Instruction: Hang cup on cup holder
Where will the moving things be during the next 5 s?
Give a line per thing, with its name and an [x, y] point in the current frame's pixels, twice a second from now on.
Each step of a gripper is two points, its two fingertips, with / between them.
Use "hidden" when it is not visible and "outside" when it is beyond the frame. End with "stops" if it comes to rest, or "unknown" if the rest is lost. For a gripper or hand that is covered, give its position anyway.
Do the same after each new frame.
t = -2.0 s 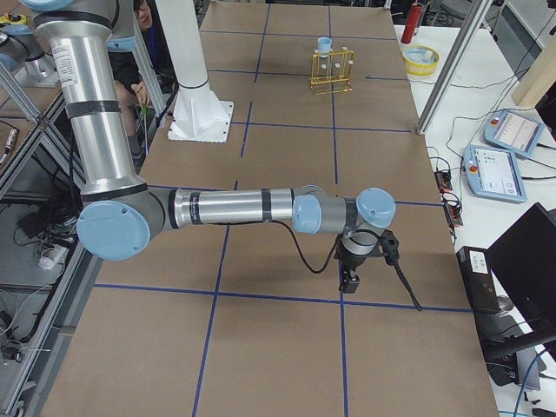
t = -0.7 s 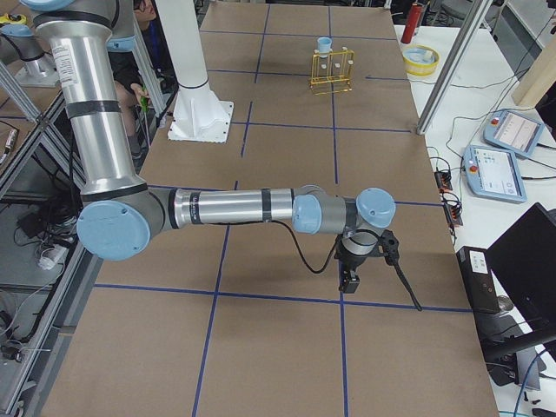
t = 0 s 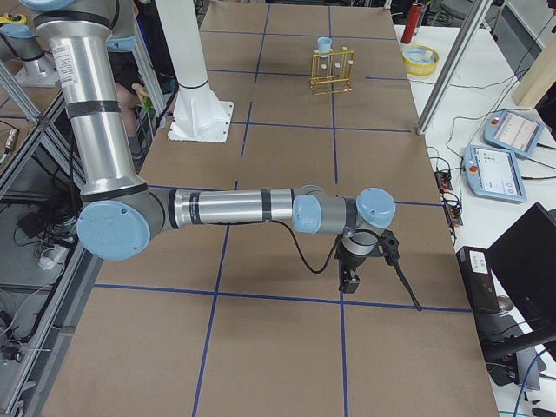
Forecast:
robot's left gripper: outside outside outside outside outside/[325, 3] [329, 7]/[329, 14] [325, 22]/[326, 29] [318, 25]/[320, 32] [311, 30]/[312, 37] [309, 34]/[310, 42] [309, 37]/[310, 46]

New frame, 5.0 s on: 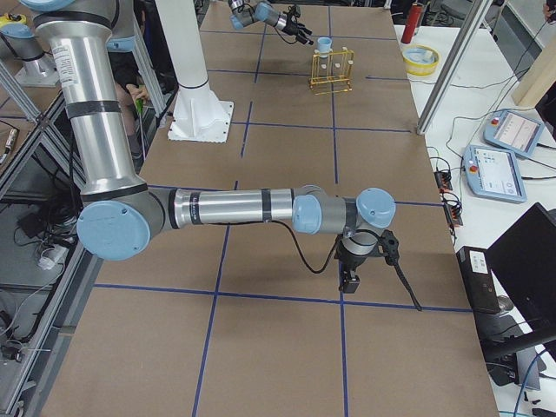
robot's left gripper: [309, 38]/[310, 47] [308, 44]/[309, 53] [311, 43]/[311, 52] [316, 44]/[316, 53] [321, 46]/[322, 55] [325, 47]/[325, 56] [326, 49]/[326, 57] stops

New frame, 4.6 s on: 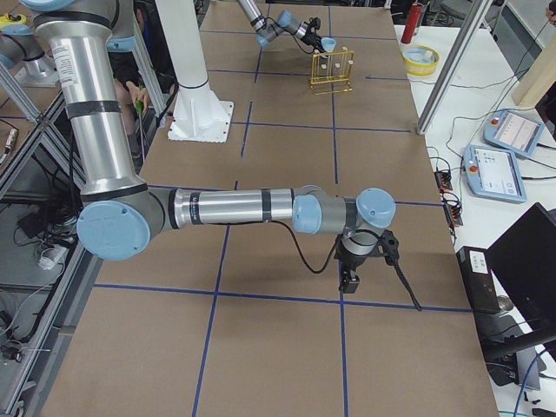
light blue cup: [328, 46] [327, 36] [327, 27] [327, 19] [328, 13] [328, 10] [329, 4] [329, 0] [324, 0] [320, 1] [318, 10]
robot's left gripper: [326, 53]/[326, 59] [327, 51]/[326, 57] [326, 37]/[322, 44] [332, 20]/[327, 31] [334, 16]/[327, 28] [334, 13]/[327, 26] [337, 3]/[331, 16] outside/[333, 3] outside outside [320, 2]/[318, 4]

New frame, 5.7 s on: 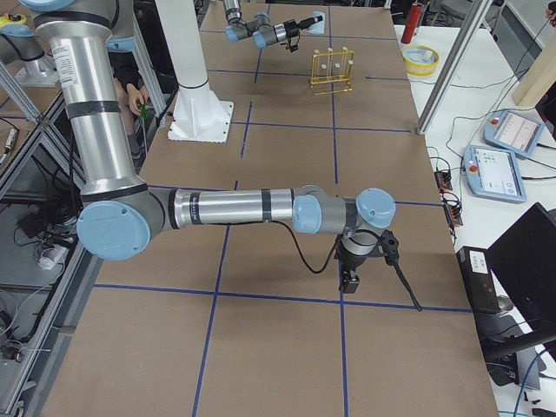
light blue cup: [316, 23] [318, 29] [319, 34] [319, 36] [319, 38] [317, 41] [315, 43] [315, 45] [315, 47] [315, 51] [315, 55]
robot's left gripper: [320, 21]/[319, 23] [321, 29]/[320, 30] [322, 33]/[321, 33] [322, 36]/[321, 36] [322, 37]/[321, 37] [320, 40]/[319, 40] [318, 43]/[317, 43] [318, 45]/[317, 44] stops

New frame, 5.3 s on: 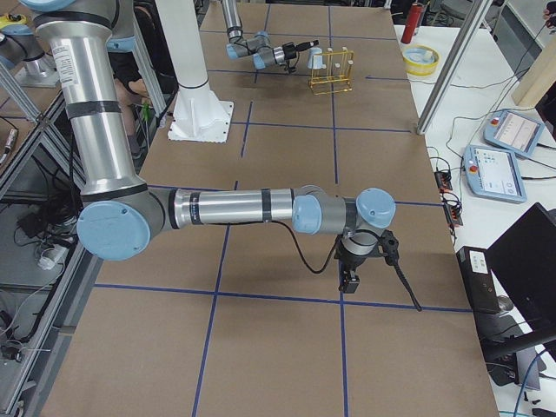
robot's left gripper: [316, 45]/[315, 45] [315, 35]/[314, 36] [311, 22]/[312, 29] [309, 13]/[311, 30] [309, 11]/[310, 30] [309, 16]/[308, 32] [306, 30]/[304, 38] [305, 30]/[302, 37] [307, 31]/[303, 38] [310, 23]/[304, 32] [308, 14]/[304, 23]

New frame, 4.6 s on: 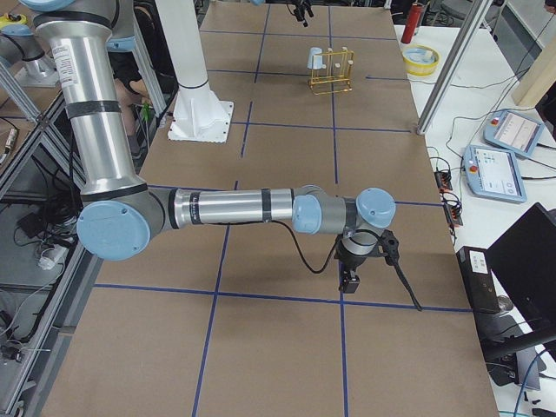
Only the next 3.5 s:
robot's left gripper: [310, 21]/[304, 30] [306, 12]/[303, 21] [304, 1]/[300, 11] [299, 0]/[295, 8] [298, 3]/[295, 9] [300, 2]/[298, 8] stops

